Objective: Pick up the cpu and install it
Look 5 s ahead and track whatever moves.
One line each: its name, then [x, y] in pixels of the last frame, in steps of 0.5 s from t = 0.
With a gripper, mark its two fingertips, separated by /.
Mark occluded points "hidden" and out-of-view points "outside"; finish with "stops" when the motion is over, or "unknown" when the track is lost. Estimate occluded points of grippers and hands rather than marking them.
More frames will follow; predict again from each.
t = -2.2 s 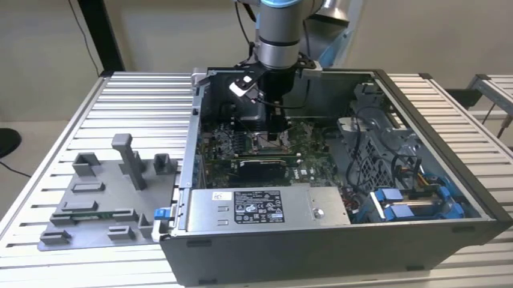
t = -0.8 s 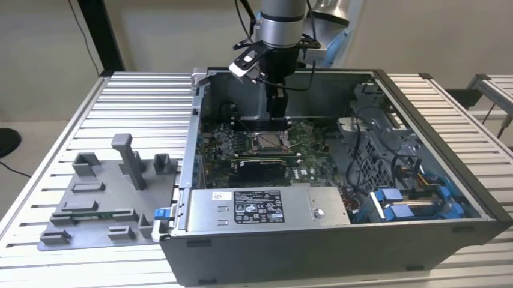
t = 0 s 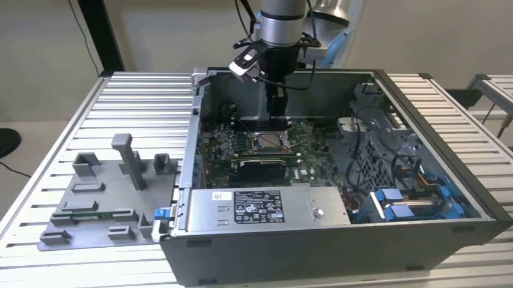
gripper: [275, 125]/[270, 106] [272, 119]/[272, 119] [272, 118]/[272, 118] [272, 118]/[272, 118] [272, 117]/[272, 117] [272, 117]/[272, 117] [272, 116]/[272, 116] [272, 116]/[272, 116] [272, 116]/[272, 116] [276, 116]/[276, 116] [285, 115]/[285, 115]

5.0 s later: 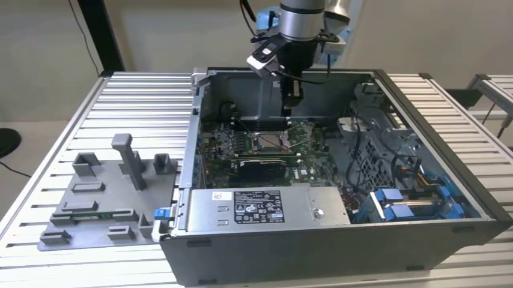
gripper: [285, 115]/[285, 115] [294, 115]/[294, 115] [302, 116]/[302, 116] [308, 116]/[308, 116] [313, 117]/[313, 117] [318, 117]/[318, 117] [321, 119]/[321, 119] [320, 122]/[320, 122] [319, 125]/[319, 125] [318, 129]/[318, 129] [317, 131]/[317, 131]

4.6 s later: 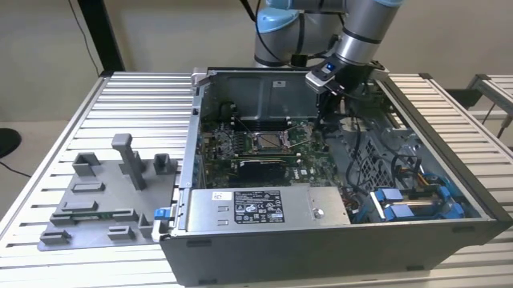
gripper: [318, 129]/[318, 129] [317, 132]/[317, 132] [316, 135]/[316, 135] [314, 135]/[314, 135] [314, 135]/[314, 135] [313, 134]/[313, 134] [312, 133]/[312, 133] [312, 132]/[312, 132] [311, 131]/[311, 131] [308, 131]/[308, 131] [305, 131]/[305, 131]

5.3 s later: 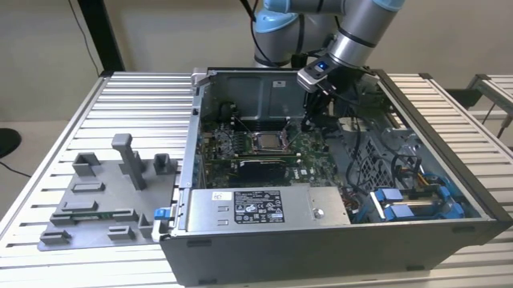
metal CPU socket cover: [293, 132] [290, 132] [287, 131] [283, 131] [276, 136] [270, 141] stops
gripper: [303, 131]/[303, 131] [300, 130]/[300, 130] [295, 130]/[295, 130] [290, 130]/[290, 130] [285, 130]/[285, 130] [282, 130]/[282, 130] [279, 131]/[279, 131] [278, 132]/[278, 132] [273, 132]/[273, 132] [267, 131]/[267, 131] [259, 132]/[259, 132]

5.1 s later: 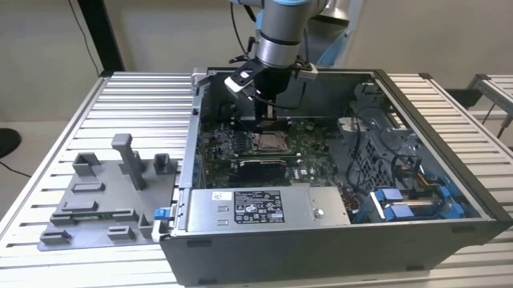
gripper: [257, 132]/[257, 132] [256, 134]/[256, 134] [254, 136]/[254, 136] [254, 139]/[254, 139] [253, 141]/[253, 141] [253, 139]/[253, 139] [253, 132]/[253, 132] [254, 125]/[254, 125] [254, 120]/[254, 120] [252, 120]/[252, 120] [242, 122]/[242, 122]

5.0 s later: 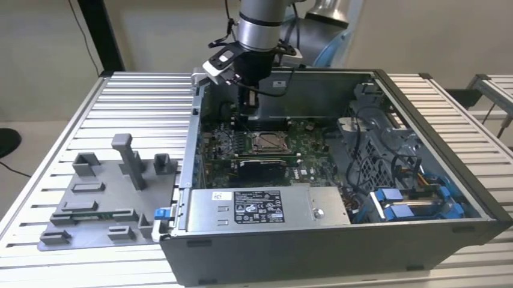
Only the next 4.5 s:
gripper: [242, 122]/[242, 122] [232, 122]/[232, 122] [224, 121]/[224, 121] stops

